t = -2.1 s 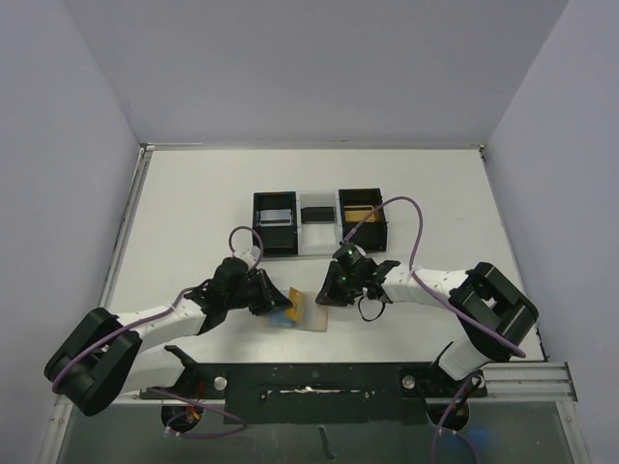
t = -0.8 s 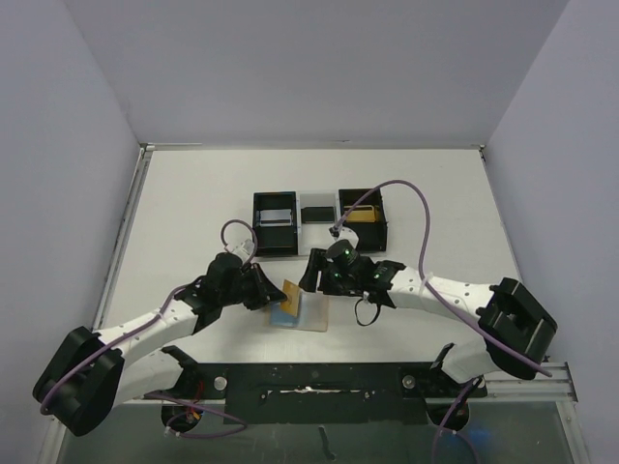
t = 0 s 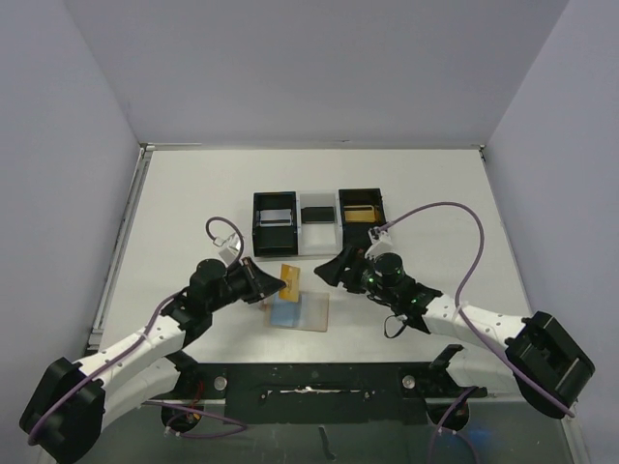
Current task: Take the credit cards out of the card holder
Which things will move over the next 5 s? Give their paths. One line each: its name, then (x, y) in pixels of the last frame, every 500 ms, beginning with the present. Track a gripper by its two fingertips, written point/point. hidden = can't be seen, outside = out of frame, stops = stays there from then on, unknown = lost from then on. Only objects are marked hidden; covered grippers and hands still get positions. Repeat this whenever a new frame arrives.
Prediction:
gold credit card: (289, 282) (298, 281) (304, 280) (303, 277) (302, 277) (302, 276) (308, 269) (340, 247) (369, 227) (363, 221) (358, 216)
robot's left gripper: (286, 283)/(286, 283) (292, 283)/(292, 283) (299, 280)/(299, 280) (298, 279)/(298, 279) (296, 279)/(296, 279) (296, 279)/(296, 279) (297, 277)/(297, 277) (288, 275)/(295, 271) (277, 277)/(291, 273) (279, 284)/(292, 281) (278, 288)/(292, 285)
robot's right gripper: (316, 269)/(334, 274) (320, 273)/(329, 277) (308, 274)/(312, 276) (306, 277)/(308, 278) (307, 275)/(307, 275) (305, 275)/(306, 275) (303, 272)/(303, 272) (338, 239)/(338, 239) (377, 224)/(377, 224) (359, 206)/(359, 206) (357, 208)/(357, 208)

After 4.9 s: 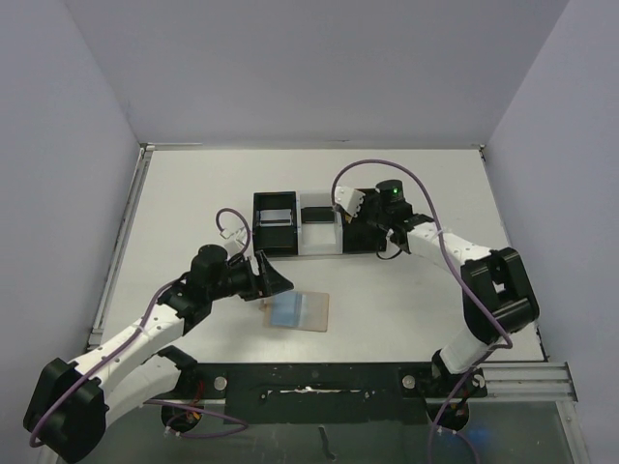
robot's left gripper: (278, 288)/(292, 285) (276, 291)/(291, 289) (278, 292)/(293, 291) (278, 295)/(292, 293) (277, 294)/(292, 293) (277, 294)/(292, 292) (273, 301)/(289, 299) (270, 304)/(289, 301) (272, 307)/(287, 305) (274, 310)/(286, 308) (280, 309)/(288, 308)
robot's right gripper: (358, 208)/(358, 208) (358, 206)/(358, 206) (356, 209)/(357, 206) (356, 213)/(359, 205) (358, 218)/(361, 208) (358, 203)/(365, 191) (350, 202)/(367, 198) (314, 286)/(328, 288) (319, 299)/(328, 301) (315, 302)/(322, 304) (307, 301)/(313, 303)

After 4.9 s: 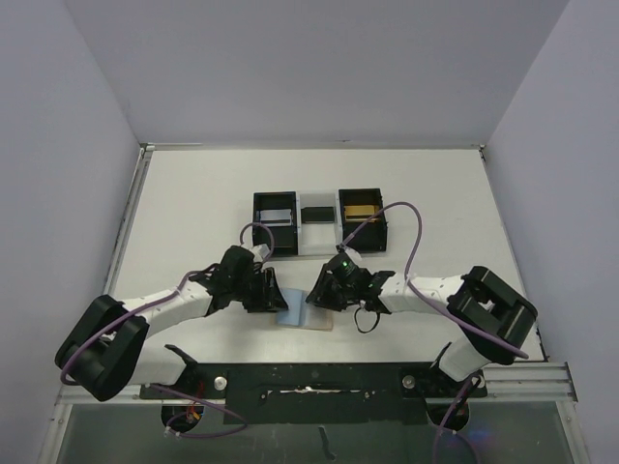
tan card holder with blue sleeves: (304, 309) (308, 309) (309, 309) (309, 309) (309, 309) (309, 309) (310, 310) (311, 312) (313, 313) stops
robot's left gripper: (279, 309)/(288, 308) (283, 310)/(291, 309) (283, 310)/(290, 309) (283, 310)/(290, 309) (283, 310)/(290, 309) (284, 310)/(290, 309) (286, 310)/(292, 310) (288, 310)/(297, 309) (299, 313)/(305, 313) (296, 311)/(302, 311) (287, 297)/(298, 297)
robot's right gripper: (307, 301)/(313, 303) (315, 288)/(323, 291) (321, 303)/(330, 305) (320, 305)/(333, 308) (318, 305)/(331, 307) (316, 306)/(326, 307) (314, 303)/(320, 304) (317, 307)/(322, 308) (316, 307)/(322, 309) (320, 307)/(328, 309) (316, 293)/(326, 295)

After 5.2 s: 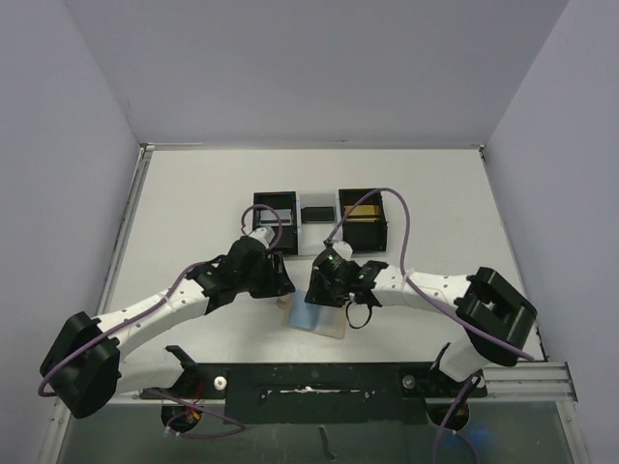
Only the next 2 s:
robot's left gripper: (282, 290)/(294, 289) (243, 280)/(263, 274) (209, 251)/(232, 241) (169, 209)/(196, 195) (129, 188)/(160, 172)
robot's right gripper: (307, 300)/(315, 301) (308, 281)/(322, 281) (385, 221)/(418, 229) (425, 194)/(462, 202) (451, 174)/(493, 183)

